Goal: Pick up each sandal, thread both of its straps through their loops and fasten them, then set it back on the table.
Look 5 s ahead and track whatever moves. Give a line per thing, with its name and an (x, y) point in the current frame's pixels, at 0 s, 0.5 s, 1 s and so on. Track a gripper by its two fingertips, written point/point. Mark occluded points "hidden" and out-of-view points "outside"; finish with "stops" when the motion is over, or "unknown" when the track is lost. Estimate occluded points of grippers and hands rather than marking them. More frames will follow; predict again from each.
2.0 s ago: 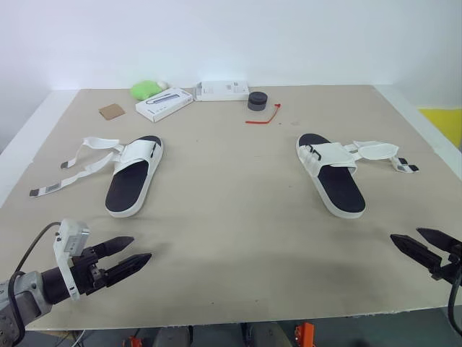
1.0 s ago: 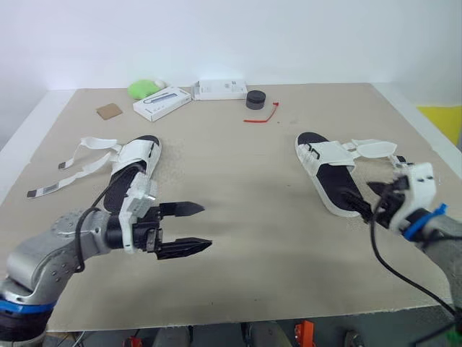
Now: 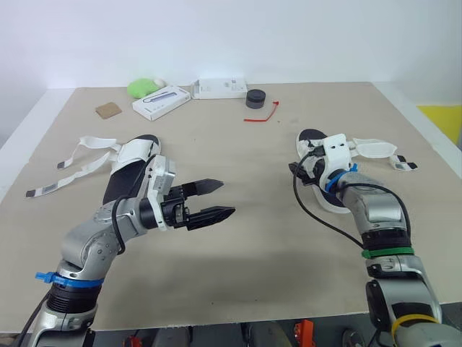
white sandal with black insole: (327, 170) (318, 166) (290, 185) (254, 220) (245, 224) (241, 229) (242, 227) (243, 220) (244, 214) stops
left gripper: (224, 184)/(235, 209) (221, 189)/(234, 213) (204, 181)/(214, 209) (199, 194)/(206, 229) (189, 214)/(194, 231) (194, 222)/(195, 226) (198, 228)/(199, 232) (200, 219)/(201, 223) (203, 210)/(203, 214) (208, 206)/(208, 211) (215, 207)/(215, 212)
right gripper: (289, 166)/(315, 155) (297, 156)/(312, 150) (271, 186)/(287, 179) (247, 239)/(260, 223) (238, 244)/(252, 229) (235, 251)/(249, 234) (236, 248)/(249, 232) (236, 240)/(250, 225) (237, 233)/(250, 218) stops

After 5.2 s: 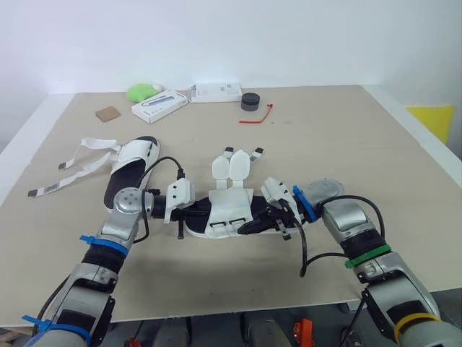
white sandal with black insole: (245, 213) (242, 216) (240, 219) (238, 222) (239, 223) (241, 224) (243, 224) stops
left gripper: (217, 207)/(217, 213) (217, 210)/(217, 215) (215, 215)/(214, 220) (211, 221)/(211, 226) (211, 224)/(211, 229) (212, 226)/(211, 231) stops
right gripper: (238, 231)/(250, 216) (236, 234)/(249, 219) (234, 237)/(247, 222) (232, 240)/(245, 225) (242, 236)/(251, 218) (255, 230)/(259, 209) (269, 223)/(267, 200) (245, 182)/(248, 177) (220, 180)/(227, 178) (213, 158)/(219, 159) (212, 161)/(217, 162)

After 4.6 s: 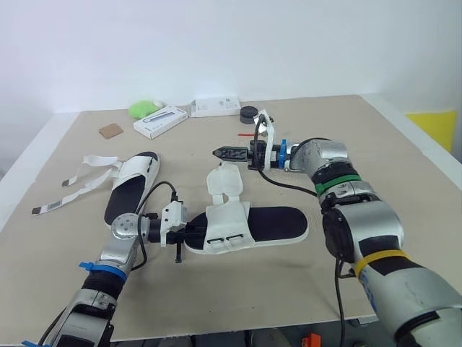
white sandal with black insole: (245, 226) (245, 226) (245, 226) (245, 226) (246, 224) (247, 226) (249, 229) (251, 227) (253, 221) stops
left gripper: (214, 229)/(213, 234) (214, 229)/(213, 234) (214, 229)/(213, 234) (214, 230)/(213, 235) (214, 230)/(213, 235) (215, 231)/(214, 237) (217, 233)/(216, 239) (219, 232)/(218, 237) (222, 228)/(221, 234) stops
right gripper: (212, 153)/(218, 154) (211, 163)/(217, 164) (210, 168)/(216, 167) (205, 160)/(211, 160) (211, 153)/(215, 153) (221, 174)/(222, 174) (231, 203)/(229, 201) (238, 207)/(235, 206) (242, 197)/(239, 195) (246, 194)/(244, 191) (251, 202)/(249, 199)

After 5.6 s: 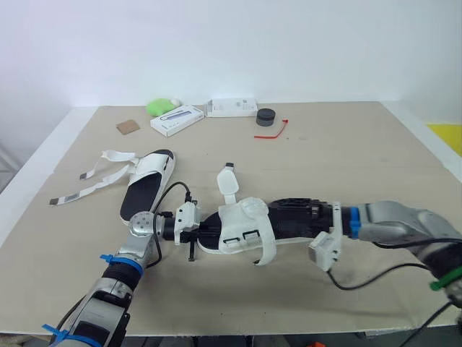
left gripper: (226, 231)/(225, 236) (224, 235)/(223, 240) (222, 237)/(221, 242) stops
right gripper: (256, 213)/(255, 208) (296, 280)/(286, 251) (290, 295)/(285, 262) (265, 279)/(267, 258) (258, 258)/(261, 251) (256, 219)/(258, 219) (237, 214)/(240, 214) (238, 213)/(241, 213) (242, 218)/(244, 218) (240, 220)/(243, 220) (240, 228)/(243, 227)

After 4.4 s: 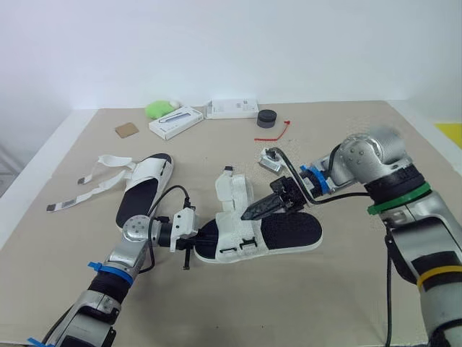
right gripper: (240, 218)/(243, 218) (240, 229)/(243, 228) (238, 224)/(241, 223) (241, 224)/(244, 223) (246, 224)/(249, 223) (247, 224)/(250, 223) (240, 221)/(243, 220) (239, 224)/(242, 223) (248, 229)/(250, 227) (244, 225)/(247, 223) (245, 238)/(252, 228)

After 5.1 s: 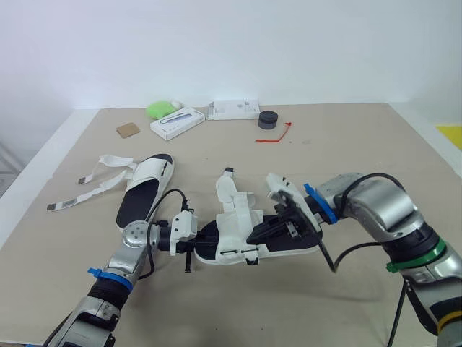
right gripper: (246, 241)/(253, 229) (249, 255)/(256, 241) (252, 268)/(258, 252) (255, 279)/(260, 264) (258, 281)/(261, 274) (251, 264)/(254, 262) (237, 231)/(240, 230) (232, 218)/(235, 219) (229, 200)/(232, 202) (231, 187)/(235, 189) (236, 184)/(240, 187)

